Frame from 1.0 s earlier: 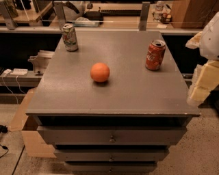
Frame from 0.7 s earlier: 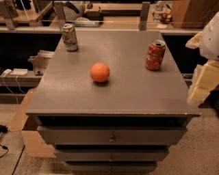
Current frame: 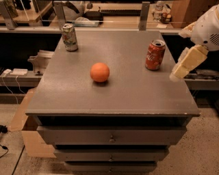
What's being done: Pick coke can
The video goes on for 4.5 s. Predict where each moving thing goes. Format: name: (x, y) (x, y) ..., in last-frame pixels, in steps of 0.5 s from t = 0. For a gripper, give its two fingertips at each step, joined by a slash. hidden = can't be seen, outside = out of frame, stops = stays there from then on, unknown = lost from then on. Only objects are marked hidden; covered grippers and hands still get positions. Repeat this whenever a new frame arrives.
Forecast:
red coke can: (155, 55) (155, 55) (155, 55) (155, 55) (155, 55) (155, 55) (153, 53) (151, 52) (149, 46) (149, 42)
robot gripper: (173, 79)/(180, 33) (172, 77)/(180, 35) (168, 73)/(182, 38) (162, 69)/(179, 40) (157, 67)/(173, 42) (152, 65)/(167, 43) (149, 60)/(162, 43) (146, 55)/(156, 43) (144, 49)/(153, 37) (144, 45)/(153, 33)

